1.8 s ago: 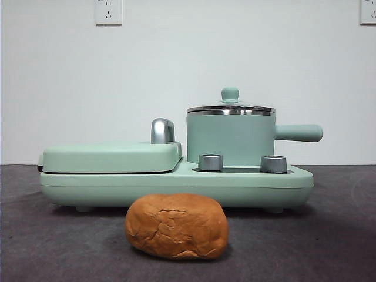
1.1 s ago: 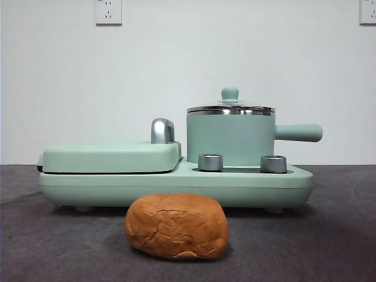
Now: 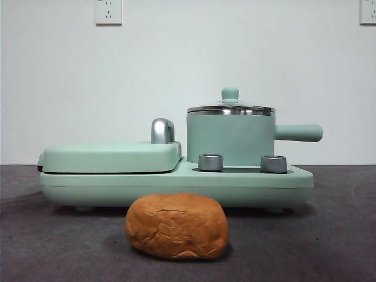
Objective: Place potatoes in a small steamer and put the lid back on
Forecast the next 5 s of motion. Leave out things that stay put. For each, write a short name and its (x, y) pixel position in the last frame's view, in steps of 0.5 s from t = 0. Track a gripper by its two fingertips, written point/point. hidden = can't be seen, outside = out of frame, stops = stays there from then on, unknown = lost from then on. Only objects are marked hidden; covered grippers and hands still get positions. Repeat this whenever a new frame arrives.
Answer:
left gripper: outside outside (56, 33)/(59, 30) (63, 24)/(76, 23) (81, 15)/(99, 12) (132, 35)/(151, 29) (175, 57)/(195, 51) (204, 71)/(225, 66) (222, 88)/(242, 85) (225, 94)/(245, 91) (226, 94)/(244, 91)
right gripper: outside outside (356, 45)/(360, 48) (350, 49)/(366, 49) stops

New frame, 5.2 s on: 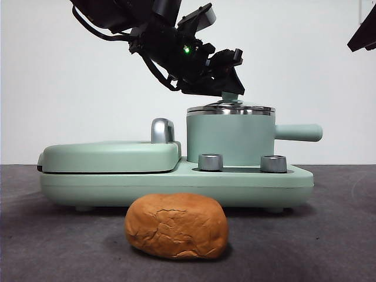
glass lid with green knob: (231, 104) (231, 104) (230, 103) (221, 69) (187, 36) (142, 18) (81, 26) (45, 16) (40, 13) stops
brown potato: (177, 226) (177, 226) (177, 226) (177, 226) (177, 226) (177, 226) (177, 226) (177, 226) (177, 227) (176, 229) (189, 193)
left gripper: (227, 94)/(243, 92) (231, 95)/(240, 93) (231, 94)/(239, 92) (220, 57)/(229, 53) outside outside outside outside outside outside outside
right gripper: (350, 48)/(368, 49) (350, 48)/(368, 49) (350, 48)/(368, 49) (349, 48)/(367, 49) (339, 44)/(355, 47) (322, 40)/(337, 43) (284, 59)/(296, 64) (224, 108)/(239, 108) (181, 160)/(201, 156) (177, 206)/(199, 196) (187, 196)/(211, 185)

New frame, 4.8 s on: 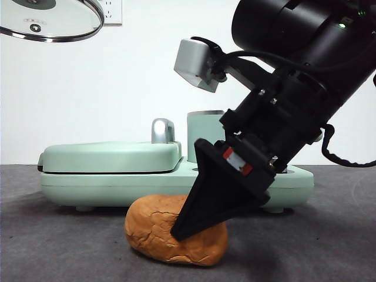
glass lid with green knob: (39, 13) (38, 13) (37, 14) (37, 14) (37, 14) (37, 14) (36, 15) (36, 16) (37, 18) (57, 23) (115, 33)
brown potato: (176, 230) (211, 130) (244, 36) (237, 74) (231, 105) hidden hidden hidden hidden hidden hidden
right gripper: (175, 235)/(199, 220) (206, 129)/(234, 124) (236, 28)/(267, 34) (230, 70)/(255, 71) (225, 102)/(247, 103) (224, 122)/(244, 122) (231, 81)/(252, 84) (242, 18)/(265, 25) (277, 5)/(302, 13) (321, 13)/(347, 25) outside

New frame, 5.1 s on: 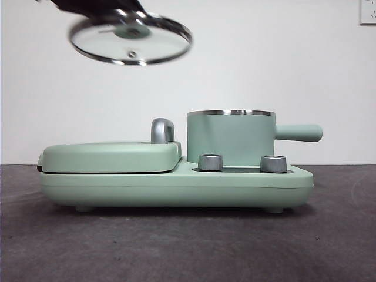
glass lid with green knob: (130, 38) (184, 65) (217, 84) (227, 95) (230, 102) stops
left gripper: (132, 20)/(145, 16) (184, 51)/(195, 46) (217, 72)/(226, 68) (227, 84)/(236, 81) (229, 92)/(238, 89) (231, 95)/(240, 92) (231, 96)/(240, 94) (227, 91)/(241, 89) (189, 78)/(206, 72) (139, 77)/(159, 67) (79, 79)/(101, 66)

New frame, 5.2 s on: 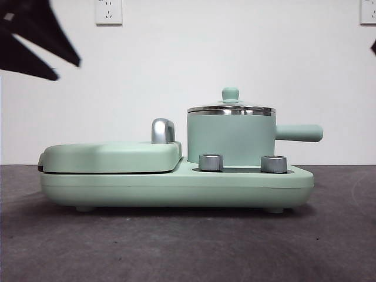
left gripper: (57, 78)/(79, 64) (23, 81)/(45, 66) (16, 76)/(25, 68) (9, 62)/(13, 57) outside outside outside outside outside outside outside
right gripper: (372, 50)/(375, 63) (352, 64)/(371, 76) (351, 70)/(363, 76) (355, 70)/(360, 74) (355, 70)/(360, 74) (355, 70)/(360, 74) (356, 69)/(361, 73) (360, 65)/(365, 69) outside outside outside

